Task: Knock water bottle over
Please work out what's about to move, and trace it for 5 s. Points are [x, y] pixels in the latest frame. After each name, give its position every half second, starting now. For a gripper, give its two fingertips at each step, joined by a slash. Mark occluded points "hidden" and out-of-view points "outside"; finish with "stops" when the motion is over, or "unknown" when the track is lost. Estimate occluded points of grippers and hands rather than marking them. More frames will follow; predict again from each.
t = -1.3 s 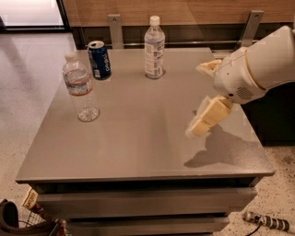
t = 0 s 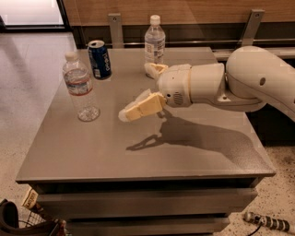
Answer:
robot gripper with yellow fingers: [122, 117]/[147, 66] [111, 110]/[136, 59] [101, 103]/[125, 52] [90, 99]/[115, 49] [80, 103]/[104, 57] [72, 106]/[96, 63] [68, 104]/[91, 66] [68, 93]/[84, 72] [67, 90]/[81, 74] stops

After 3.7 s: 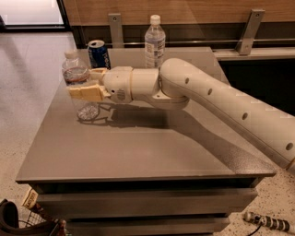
clear water bottle with red-edged label: [80, 87] [79, 87] [79, 88] [81, 86] [87, 82] [87, 79] [90, 81] [93, 86] [95, 90] [97, 100] [98, 109]
robot gripper with yellow fingers: [68, 90]/[81, 74] [67, 90]/[80, 74] [67, 90]/[80, 74] [69, 89]/[81, 72] [74, 86]/[87, 69] [76, 87]/[87, 70] [78, 92]/[87, 74] [83, 97]/[90, 79] [87, 102]/[92, 84] [89, 112]/[93, 94] [91, 121]/[94, 104]

